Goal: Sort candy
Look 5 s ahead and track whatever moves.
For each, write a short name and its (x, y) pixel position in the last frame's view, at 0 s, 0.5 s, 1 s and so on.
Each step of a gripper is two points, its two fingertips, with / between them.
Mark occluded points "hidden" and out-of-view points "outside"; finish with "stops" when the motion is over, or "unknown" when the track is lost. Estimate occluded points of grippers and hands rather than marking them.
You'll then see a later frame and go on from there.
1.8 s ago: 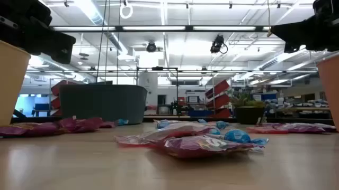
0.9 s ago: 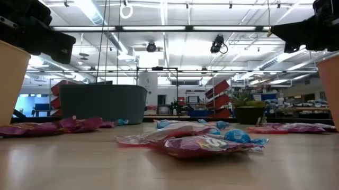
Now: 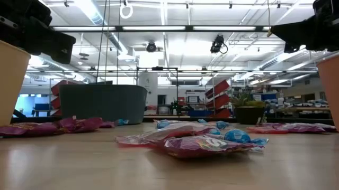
robot's left gripper: (73, 40)/(72, 39) (73, 40)/(72, 40) (73, 40)/(72, 39) (73, 40)/(73, 40) (74, 15)/(74, 15) outside outside outside outside outside (96, 4)/(96, 4)
robot's right gripper: (271, 31)/(271, 31) (271, 31)/(271, 31) (271, 31)/(271, 31) (271, 31)/(271, 31) (272, 24)/(272, 24) (274, 10)/(274, 10) (275, 4)/(275, 4) (275, 1)/(275, 2) outside outside outside

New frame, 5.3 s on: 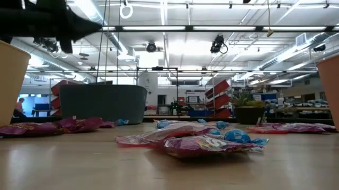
robot's left gripper: (102, 29)/(102, 29) (104, 38)/(104, 37) (114, 33)/(114, 33) (117, 29)/(117, 29) (115, 28)/(115, 28) (116, 33)/(116, 33) stops
robot's right gripper: outside (196, 2)/(196, 3) (187, 32)/(188, 32) (184, 57)/(185, 57) (186, 60)/(187, 60) (185, 61)/(186, 62) (181, 92)/(183, 91) (181, 111)/(184, 109) (175, 117)/(177, 113) (177, 127)/(179, 122) (178, 127)/(179, 124)

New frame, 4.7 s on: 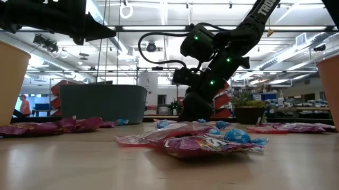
red Skittles packet: (169, 122) (168, 122) (169, 121) (173, 111) (184, 82) (213, 58) (252, 45) (300, 32) hidden hidden hidden
robot's left gripper: (116, 34)/(116, 34) (116, 34)/(116, 33) (116, 34)/(116, 33) (116, 34)/(116, 33) (116, 33)/(116, 33) (116, 32)/(116, 32) (116, 32)/(116, 32) (116, 27)/(116, 27) (116, 26)/(116, 26) stops
robot's right gripper: (177, 128)/(179, 122) (178, 127)/(179, 125) (178, 126)/(178, 126) (176, 110)/(176, 110) (186, 78)/(186, 78) (214, 48)/(214, 48) (261, 43)/(261, 43) (308, 20)/(307, 20) outside outside outside

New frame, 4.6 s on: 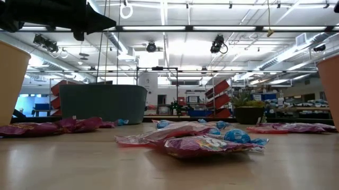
robot's left gripper: (116, 23)/(116, 23) (116, 23)/(116, 23) (116, 23)/(116, 23) (116, 24)/(116, 23) (116, 23)/(116, 23) (116, 23)/(116, 23) (116, 23)/(116, 23) (116, 24)/(116, 24) (116, 23)/(116, 22) (116, 21)/(116, 21) (115, 16)/(115, 16)
robot's right gripper: outside outside outside outside outside outside outside outside outside (290, 22)/(289, 24) (208, 15)/(208, 15)

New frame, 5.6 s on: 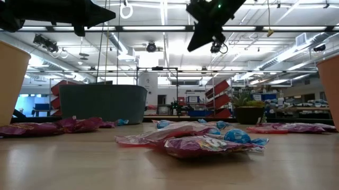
red Skittles packet: (191, 125) (191, 125) (191, 125) (191, 125) (191, 125) (191, 125) (191, 125) (191, 125) (191, 125) (190, 122) (188, 110)
robot's left gripper: (115, 15)/(115, 15) (115, 15)/(115, 15) (116, 18)/(116, 18) (116, 20)/(116, 20) (116, 21)/(116, 21) stops
robot's right gripper: (188, 52)/(188, 52) (183, 79)/(183, 79) (176, 87)/(177, 87) (175, 96)/(176, 94) (178, 108)/(180, 105) (181, 118)/(185, 115) (183, 126)/(187, 122) (186, 125)/(187, 124) (186, 125)/(186, 124) (186, 122)/(186, 122) (183, 109)/(183, 109)

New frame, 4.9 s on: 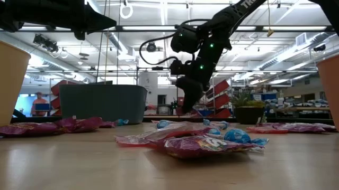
red Skittles packet: (188, 112) (187, 101) (187, 88) (190, 72) (204, 53) (221, 29) (263, 9) (292, 1) (319, 2) (336, 2) hidden
robot's right gripper: (184, 111)/(184, 111) (181, 99)/(181, 99) (184, 86)/(184, 86) (187, 67)/(187, 67) (200, 49)/(200, 49) (216, 20)/(216, 20) (260, 2)/(260, 2) outside outside outside outside

